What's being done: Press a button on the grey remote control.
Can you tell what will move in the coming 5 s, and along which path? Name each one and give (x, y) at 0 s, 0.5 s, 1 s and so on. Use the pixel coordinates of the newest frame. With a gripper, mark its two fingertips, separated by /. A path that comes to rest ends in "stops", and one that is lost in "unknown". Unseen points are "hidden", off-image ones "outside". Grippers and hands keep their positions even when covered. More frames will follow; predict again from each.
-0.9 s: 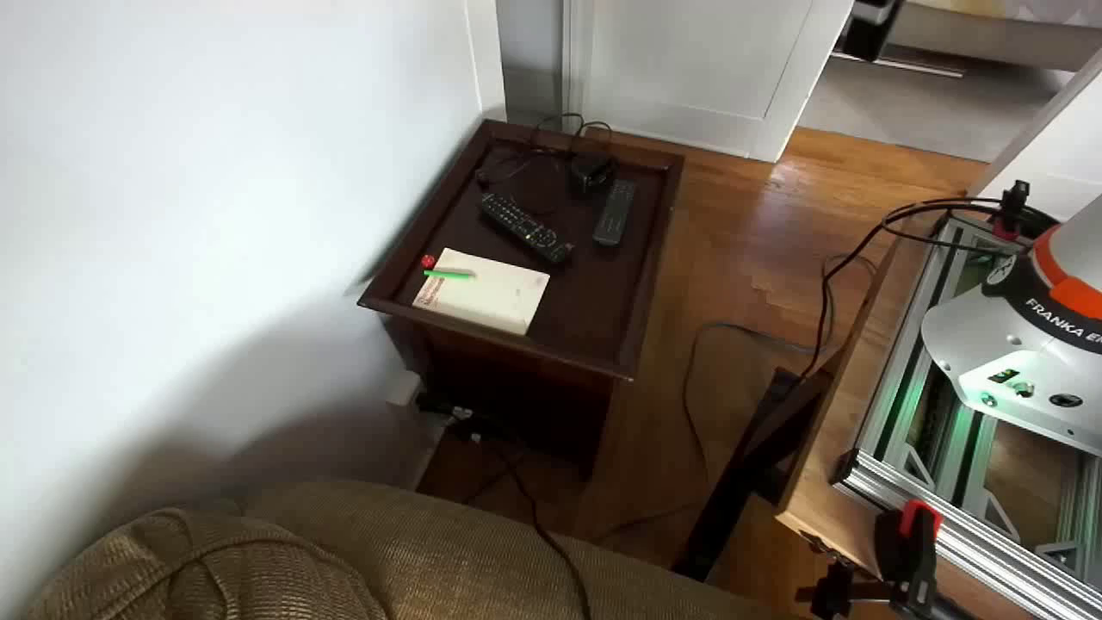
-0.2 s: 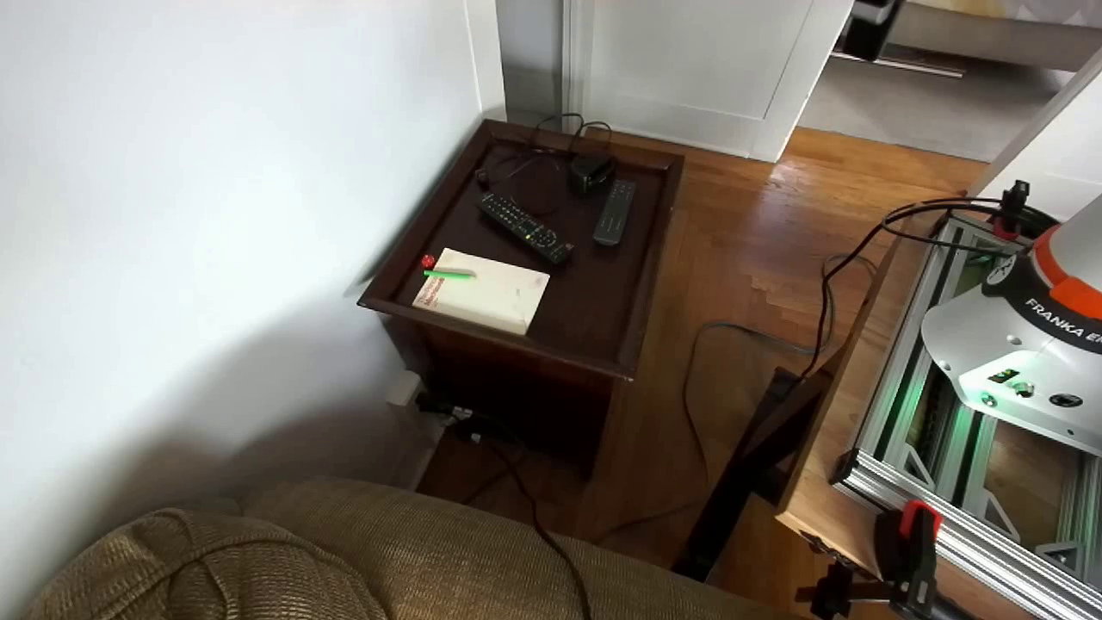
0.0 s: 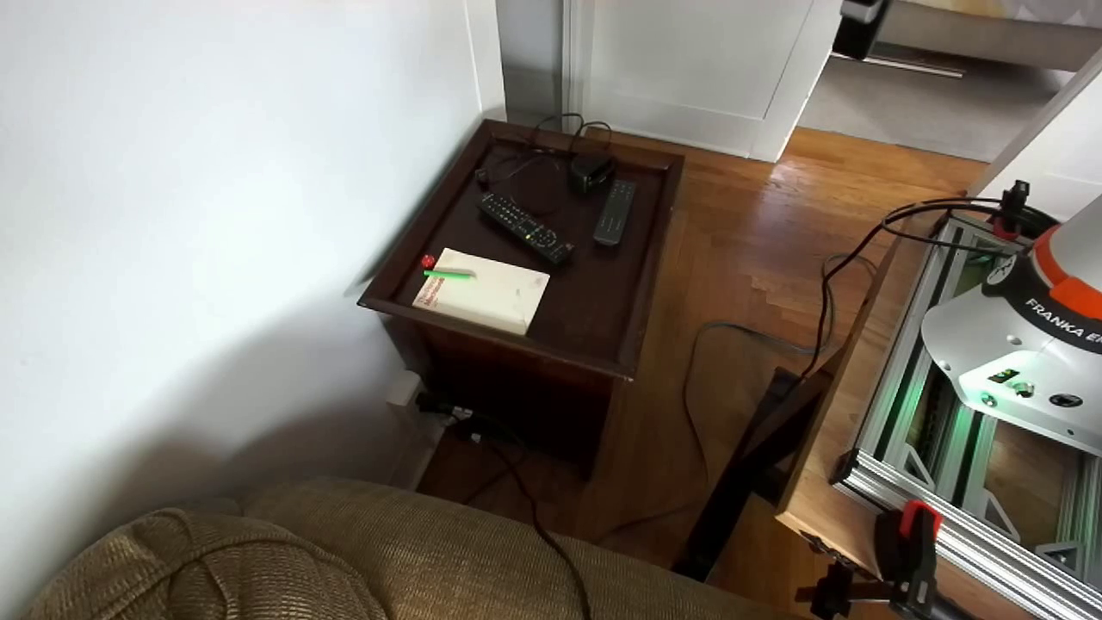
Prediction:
gripper: outside/(844, 49) (818, 38)/(751, 75) (761, 83)/(713, 110) (729, 91)/(687, 117) (728, 92)/(686, 117) (712, 113)/(671, 135) (659, 158)/(633, 168) (615, 178)/(613, 178) (608, 199)/(608, 199) (606, 205)/(606, 205) (603, 209)/(603, 209)

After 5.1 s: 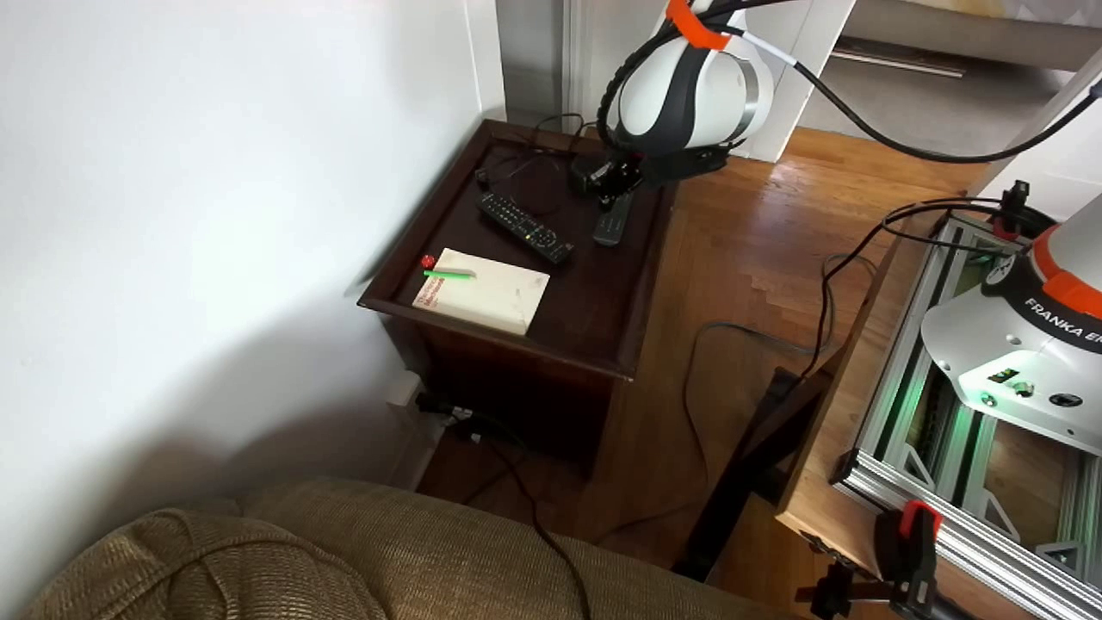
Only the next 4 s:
gripper: (603, 209)/(603, 209) (603, 211)/(603, 211) (603, 211)/(603, 211) (604, 211)/(603, 211) (598, 205)/(597, 205) (617, 183)/(616, 183) (658, 148)/(640, 157) (707, 95)/(661, 120) (726, 85)/(680, 112)

